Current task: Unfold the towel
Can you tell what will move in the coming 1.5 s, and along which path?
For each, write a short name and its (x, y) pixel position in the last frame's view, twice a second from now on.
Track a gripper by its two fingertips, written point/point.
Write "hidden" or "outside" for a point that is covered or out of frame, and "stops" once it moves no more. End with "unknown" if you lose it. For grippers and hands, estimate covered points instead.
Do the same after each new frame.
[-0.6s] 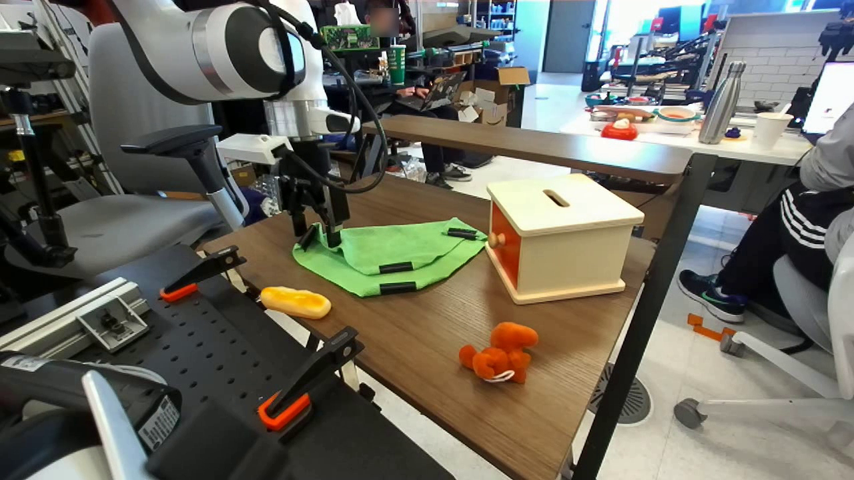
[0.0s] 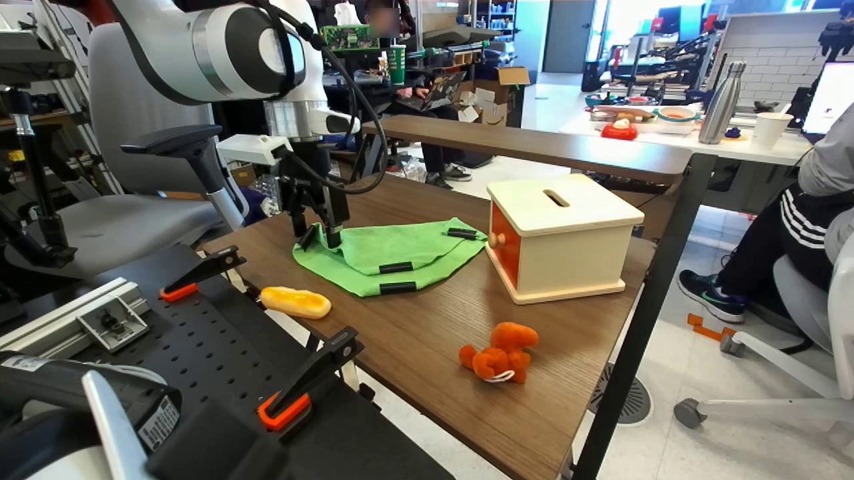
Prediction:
gripper: (334, 245)/(303, 235) (336, 215)/(306, 206) stops

